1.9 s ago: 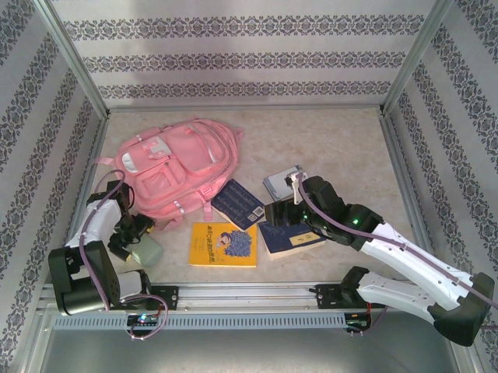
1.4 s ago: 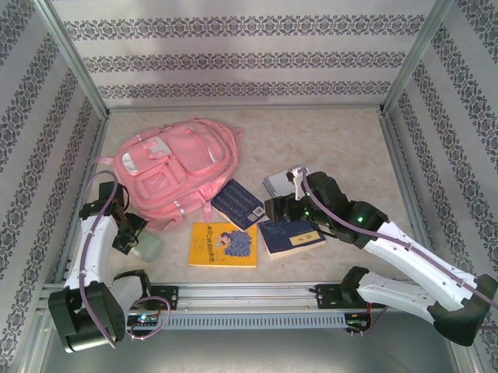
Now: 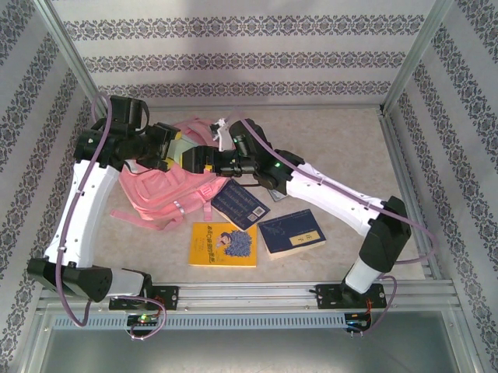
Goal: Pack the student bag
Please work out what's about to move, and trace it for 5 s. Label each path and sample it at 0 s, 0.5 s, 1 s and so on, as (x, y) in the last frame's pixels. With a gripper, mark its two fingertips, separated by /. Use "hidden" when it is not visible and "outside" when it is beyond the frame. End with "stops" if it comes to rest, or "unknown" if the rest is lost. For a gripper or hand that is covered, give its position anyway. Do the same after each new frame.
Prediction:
pink backpack: (177, 169) (177, 169) (177, 169) (177, 169) (177, 169) (177, 169) (181, 167) (205, 165) (212, 173) (205, 180) (198, 184)
mint green pencil case: (183, 150) (188, 152) (209, 145) (293, 145) (310, 166) (312, 166) (311, 164) (275, 150) (245, 152) (230, 159) (221, 165)
robot's left gripper: (174, 158)/(179, 139) (180, 157)/(186, 137) (179, 152)/(191, 124) (186, 146)/(211, 130) (196, 140)/(210, 129) (206, 139)/(210, 135) (208, 132)/(208, 132) (198, 122)/(198, 122) (203, 140)/(208, 138) (208, 140)/(227, 138) (200, 148)/(221, 150)
robot's right gripper: (181, 162)/(201, 165) (183, 154)/(195, 158) (209, 152)/(218, 155) (290, 158)/(299, 161) (307, 178)/(316, 181) (309, 178)/(318, 181) (309, 176)/(318, 179) (279, 156)/(288, 158) (240, 156)/(245, 160) (219, 158)/(224, 164) (215, 163)/(220, 169)

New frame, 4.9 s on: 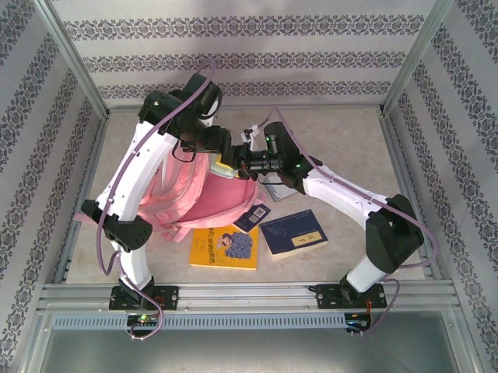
pink backpack: (198, 184) (198, 184) (198, 185) (199, 190) (201, 194) (199, 191) (195, 183) (190, 175) (180, 178) (173, 181) (172, 182)
mint green pencil case: (221, 165) (219, 166) (221, 169) (224, 174) (213, 171) (204, 165) (198, 156) (191, 148) hidden hidden hidden
navy book with white barcode: (241, 207) (241, 207) (241, 207) (241, 207) hidden hidden hidden (241, 207) (241, 207) (239, 208) (229, 210)
robot's left gripper: (203, 148)/(224, 149) (193, 151)/(211, 154) (212, 156)/(213, 157) (197, 145)/(197, 145) (196, 157)/(196, 157) (208, 147)/(208, 147) (206, 140)/(206, 140) (179, 126)/(179, 126) (182, 131)/(182, 131) (188, 156)/(188, 156) (191, 160)/(192, 160)
robot's right gripper: (216, 162)/(220, 167) (213, 164)/(218, 170) (215, 167)/(219, 172) (227, 179)/(234, 182) (215, 175)/(223, 180) (198, 161)/(212, 171) (222, 162)/(243, 166) (267, 161)/(287, 161) (262, 206)/(284, 204) (256, 207)/(276, 211) (247, 199)/(264, 209)

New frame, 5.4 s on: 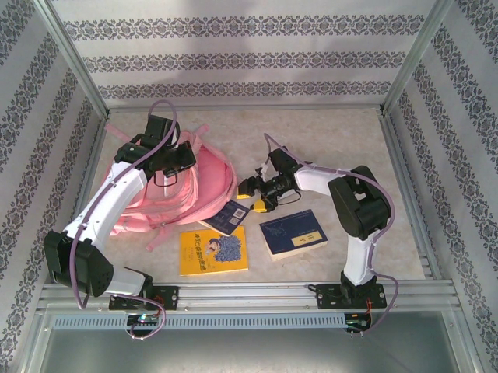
navy book with white barcode: (221, 211) (220, 212) (217, 213) (218, 212) (226, 203) (242, 187) (246, 188) (246, 188) (245, 188) (244, 183) (247, 168)
yellow illustrated book: (213, 251) (213, 251) (213, 251) (215, 249) (224, 239) (232, 229) stops
robot's left gripper: (191, 160)/(192, 160) (189, 155)/(189, 155) (183, 146)/(183, 146) (183, 145)/(183, 144) (184, 145)/(185, 145) (186, 145)/(187, 145) (188, 146)/(188, 146) (190, 147)/(190, 147) (192, 148)/(192, 148) (193, 149)/(193, 148) (185, 143)/(185, 143)
robot's right gripper: (238, 197)/(251, 208) (245, 205)/(259, 208) (226, 233)/(240, 221) (223, 240)/(232, 228) (234, 220)/(235, 220) (255, 197)/(258, 195) (270, 185)/(281, 191) (261, 189)/(268, 199) (258, 194)/(264, 203) (256, 191)/(256, 192) (258, 158)/(259, 158)

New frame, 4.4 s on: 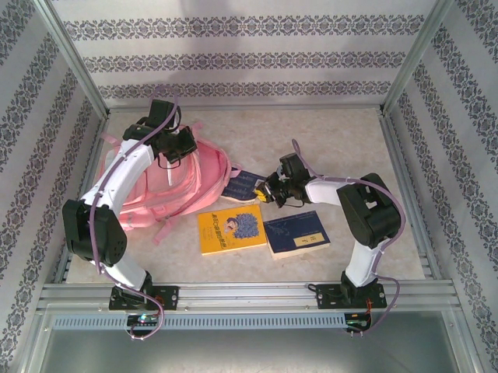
navy book with white barcode: (244, 186) (246, 171) (250, 155) (242, 173) (245, 185) (241, 190) (242, 189) (237, 189) (246, 179) (279, 159) (283, 171)
robot's left gripper: (193, 148)/(193, 148) (187, 145)/(187, 144) (183, 139)/(197, 131) (201, 143)/(220, 159) (218, 167)/(223, 190) (231, 188)/(231, 196) (227, 185)/(227, 188) (226, 185)/(226, 188) (225, 169)/(227, 190) (202, 156)/(215, 159) (177, 151)/(192, 147)
robot's right gripper: (256, 193)/(257, 194) (258, 167)/(258, 168) (262, 152)/(262, 152) (273, 168)/(273, 168) (273, 182)/(273, 181) (271, 182)/(271, 182) (268, 187)/(279, 162) (253, 184)/(258, 168) (263, 176)/(264, 174) (295, 165)/(297, 163) (293, 172)/(296, 171)

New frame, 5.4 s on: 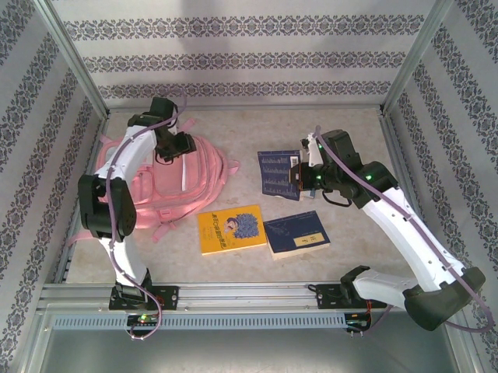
pink backpack: (160, 180) (161, 180) (188, 173) (197, 176) (203, 177) (206, 174) (209, 172) (210, 169) (198, 166) (182, 170) (180, 173)
navy book with white barcode: (281, 175) (282, 182) (289, 172) (270, 174) (249, 174) (236, 173) hidden hidden hidden hidden hidden
robot's left gripper: (178, 156)/(191, 151) (191, 156)/(191, 156) (189, 140)/(189, 140) (192, 143)/(192, 143) (199, 139)/(199, 139) (203, 135)/(203, 135) (204, 133)/(204, 133) (194, 129)/(194, 129) (177, 126)/(178, 126) (185, 131)/(197, 128) (258, 146)/(270, 145)
robot's right gripper: (293, 175)/(295, 175) (293, 182)/(295, 182) (298, 173)/(300, 173) (276, 165)/(277, 165) (265, 175)/(266, 176) (233, 172)/(234, 173) (203, 166)/(211, 171) (222, 160)/(239, 164) (261, 177)/(277, 179) (300, 180)/(317, 188) (313, 172)/(325, 184)

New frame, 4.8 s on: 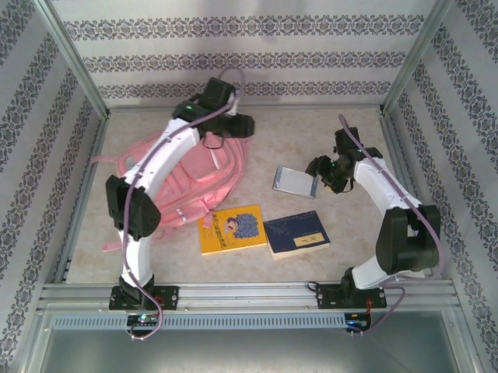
small grey notebook: (295, 182) (295, 182) (294, 182) (293, 181) (291, 179) (287, 176) (284, 175) (280, 178) (284, 180) (288, 182) (289, 185)
robot's left gripper: (235, 130)/(249, 130) (262, 171)/(273, 167) (269, 177)/(279, 174) (272, 178)/(276, 176) (272, 177)/(275, 176) (269, 176)/(271, 175) (267, 175)/(270, 174) (269, 178)/(271, 177) (267, 180)/(270, 178) (255, 152)/(263, 148) (224, 140)/(237, 133)
robot's right gripper: (310, 174)/(325, 185) (310, 171)/(322, 181) (308, 177)/(319, 186) (302, 178)/(313, 185) (303, 164)/(312, 173) (300, 172)/(308, 181) (297, 162)/(303, 172) (281, 168)/(288, 178) (289, 174)/(291, 178) (296, 180)/(298, 182) (296, 184)/(299, 187)

